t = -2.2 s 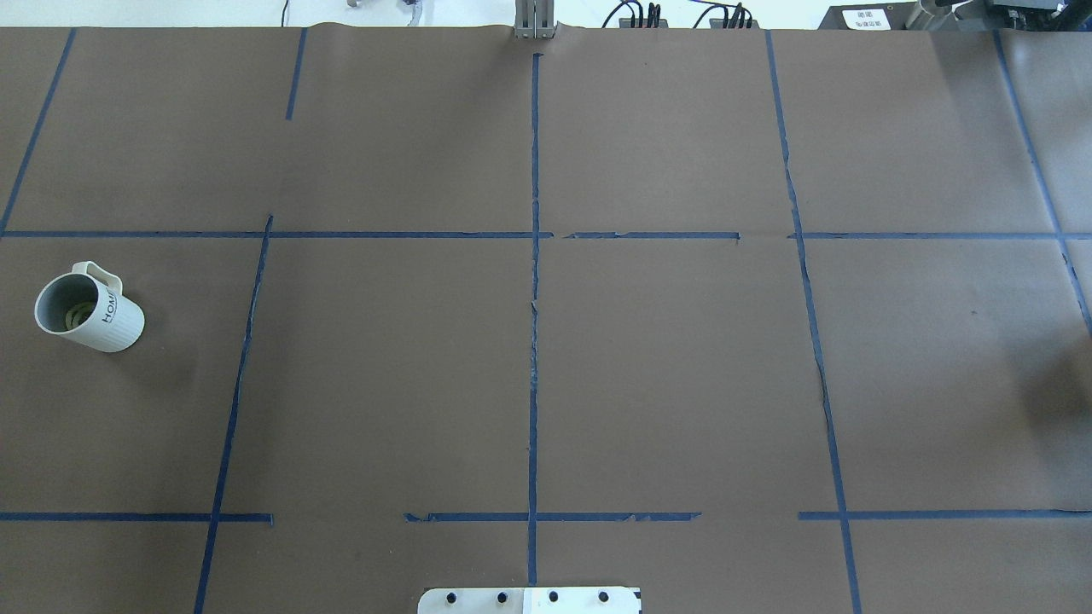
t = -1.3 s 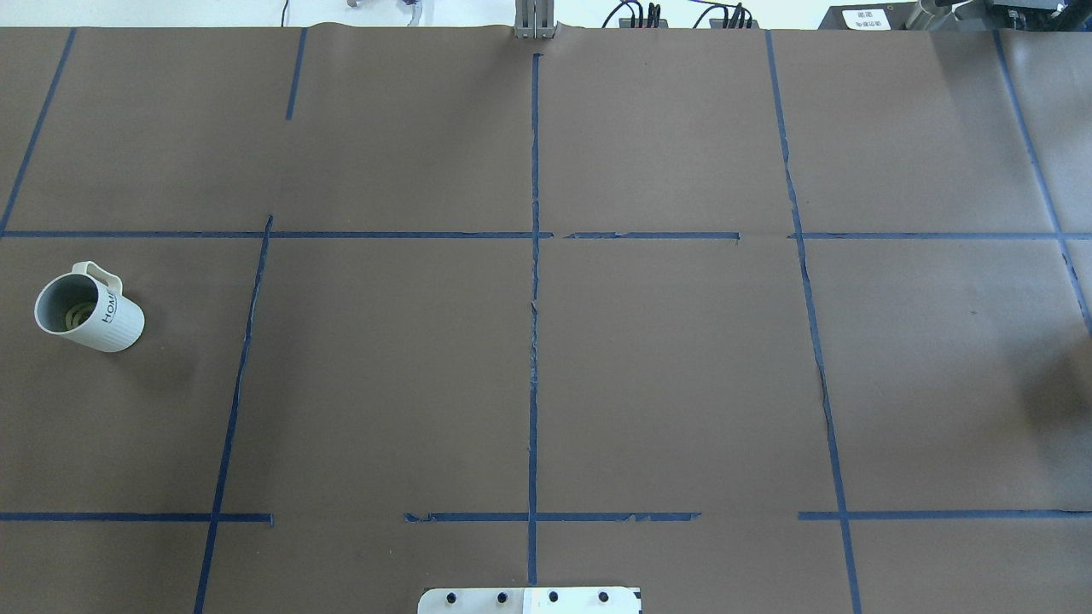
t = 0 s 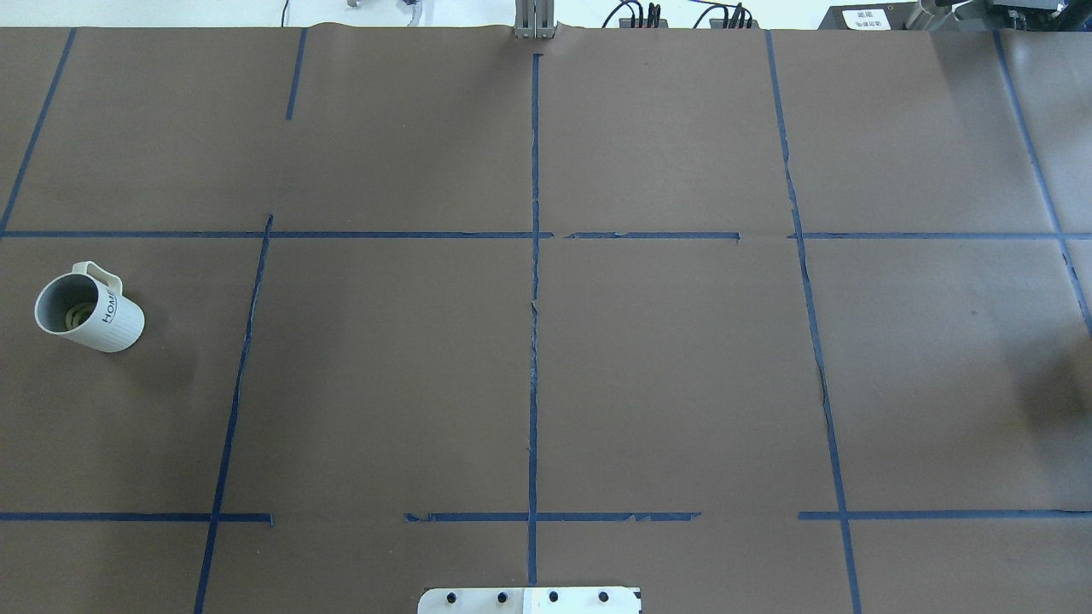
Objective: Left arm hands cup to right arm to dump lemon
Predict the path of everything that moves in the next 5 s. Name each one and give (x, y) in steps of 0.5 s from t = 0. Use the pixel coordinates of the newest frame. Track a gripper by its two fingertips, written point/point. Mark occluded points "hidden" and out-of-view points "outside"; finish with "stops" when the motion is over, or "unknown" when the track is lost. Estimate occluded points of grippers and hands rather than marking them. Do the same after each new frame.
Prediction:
white mug: (92, 312) (92, 312) (92, 312) (93, 311) (93, 310) (99, 300) (112, 277) (182, 234) (253, 190) (326, 175) (398, 177)
robot's left gripper: outside outside/(44, 296) outside/(60, 292) (10, 299)/(76, 296) (39, 303)/(61, 302) (56, 307)/(59, 306) (67, 274)/(69, 273) (125, 215)/(128, 215) (204, 171)/(207, 171) (293, 170)/(296, 169) (360, 172)/(363, 171)
robot's right gripper: outside outside outside outside outside outside outside (1044, 206)/outside (878, 206)/(911, 160) (745, 208)/(779, 157) (618, 251)/(658, 200)

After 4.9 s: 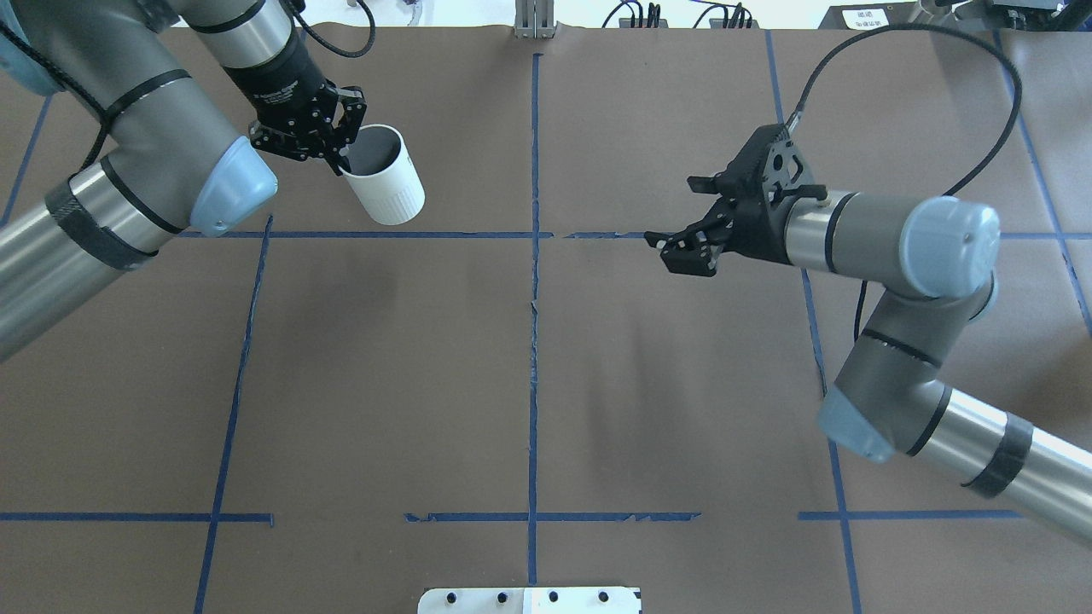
white mug: (382, 174) (446, 191) (496, 225) (529, 255) (539, 261) (536, 254) (527, 249) (535, 243) (576, 207) (678, 143) (807, 126)
yellow lemon slice: hidden hidden hidden hidden hidden (539, 259) (534, 258) (542, 251) (558, 232) hidden hidden
robot's left gripper: (343, 170)/(346, 169) (409, 190)/(412, 189) (457, 225)/(460, 224) (488, 256)/(491, 254) (500, 273)/(503, 272) (499, 268)/(502, 266) (485, 262)/(515, 244) (412, 227)/(482, 182) (278, 198)/(344, 169) (132, 183)/(196, 183) (16, 190)/(78, 202)
robot's right gripper: (645, 237)/(684, 187) (545, 285)/(590, 233) (518, 297)/(563, 245) (517, 298)/(563, 245) (518, 296)/(563, 243) (519, 292)/(563, 244) (518, 292)/(559, 248) (526, 286)/(566, 242) (557, 254)/(598, 214) (660, 181)/(708, 152) (766, 157)/(815, 144)

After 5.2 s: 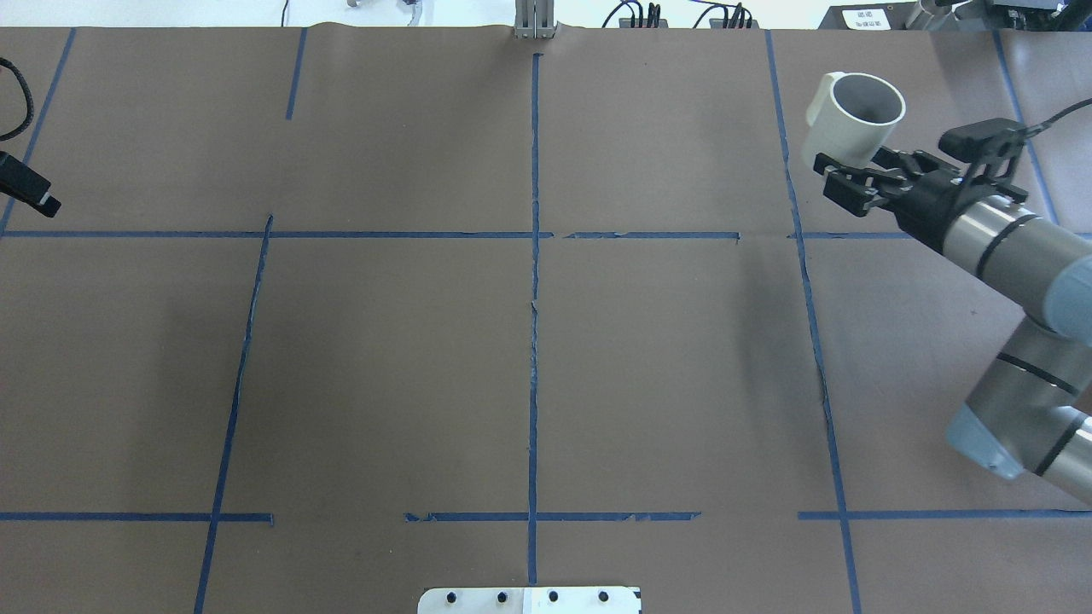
white mug: (851, 125) (1017, 165) hidden hidden hidden hidden hidden hidden hidden hidden hidden
robot's left gripper: outside/(56, 211) outside/(38, 223) stops
robot's right gripper: (821, 160)/(868, 148) (998, 208)/(1037, 202) outside outside outside outside outside outside outside outside outside

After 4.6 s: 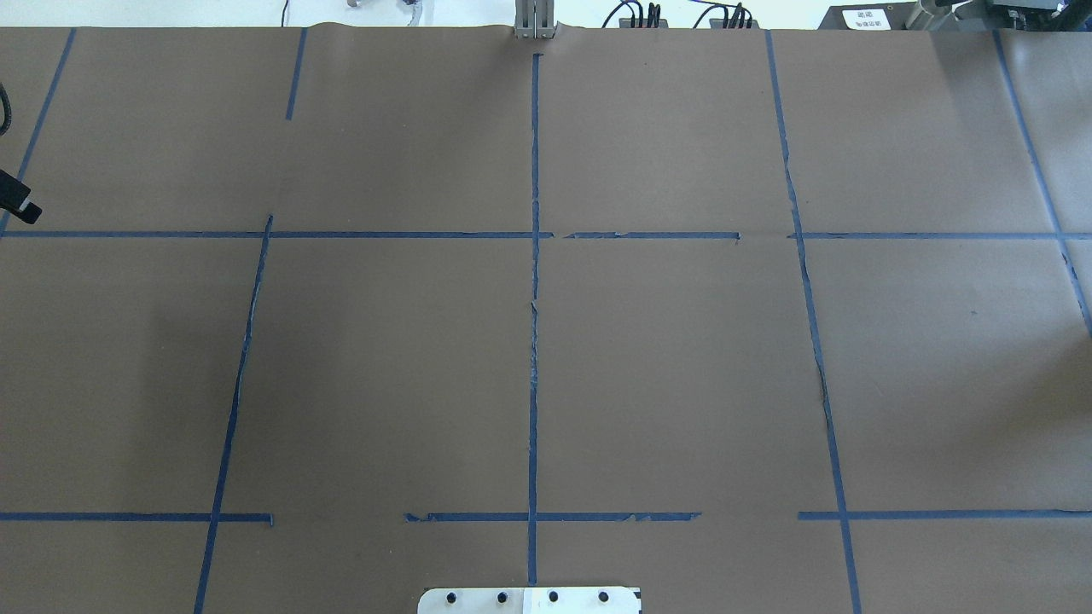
white mug: hidden hidden hidden hidden hidden (1004, 115) (831, 87) (668, 108) (554, 148) (506, 174) (493, 185)
robot's left gripper: outside/(35, 218) outside/(35, 219) outside/(35, 219) outside/(35, 219) outside/(37, 215) (17, 176)/(78, 190) (137, 164)/(200, 170) (240, 143)/(309, 135) (334, 136)/(404, 116) (391, 164)/(452, 143) (410, 178)/(461, 160)
robot's right gripper: outside outside outside outside outside (997, 126)/(1042, 89) (814, 108)/(858, 73) (644, 148)/(690, 118) (535, 190)/(585, 165) (490, 216)/(541, 190) (482, 229)/(532, 200)

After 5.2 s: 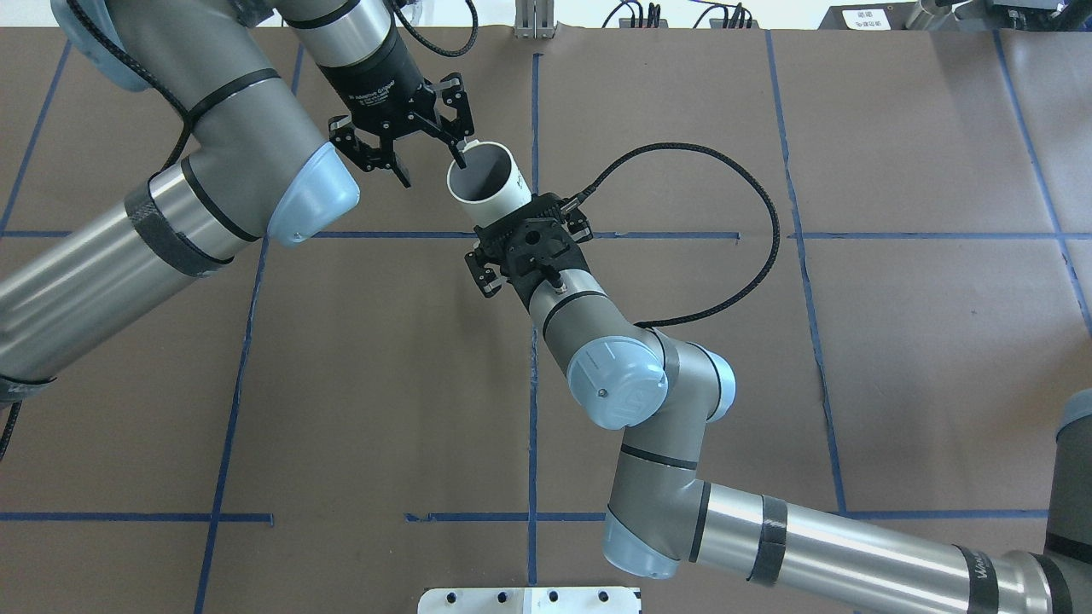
white mug: (490, 188) (483, 186) (483, 189) (484, 192) (460, 143) (362, 112) (241, 149) (125, 219) (59, 263) (52, 277) (72, 295)
robot's left gripper: (411, 180)/(460, 163) (418, 193)/(463, 178) (432, 197)/(459, 187) (445, 193)/(448, 192) (435, 149)/(438, 148) (329, 108)/(331, 107) (197, 128)/(200, 127) (82, 214)/(85, 214) (6, 262)/(9, 262) (4, 274)/(7, 274) (29, 293)/(32, 293)
robot's right gripper: (481, 229)/(531, 201) (474, 227)/(524, 198) (474, 229)/(524, 200) (470, 243)/(529, 209) (469, 252)/(529, 217) (471, 241)/(531, 207) (504, 183)/(565, 152) (628, 132)/(689, 108) (786, 95)/(848, 79) (914, 83)/(980, 62) (959, 103)/(1024, 85)

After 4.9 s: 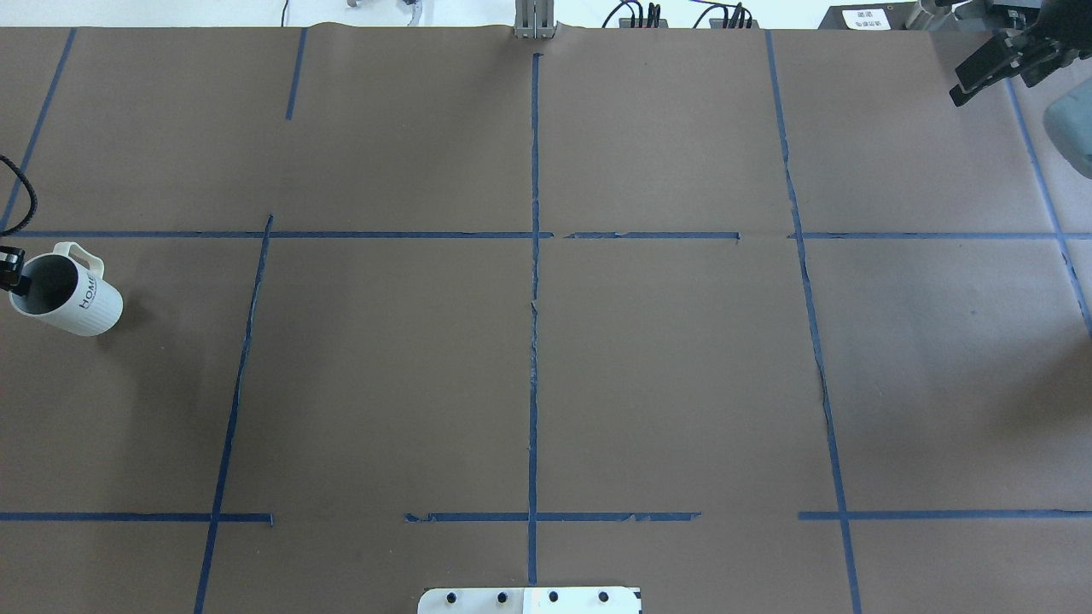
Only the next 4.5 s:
white mug: (68, 292) (83, 307) (89, 314) stops
robot's left gripper: (24, 288)/(27, 288) (45, 307)/(47, 307) (35, 304)/(64, 308) outside outside outside outside stops
robot's right gripper: (956, 100)/(1021, 82) (961, 106)/(1027, 89) (969, 115)/(1034, 97) (1015, 155)/(1079, 134) outside outside outside outside stops

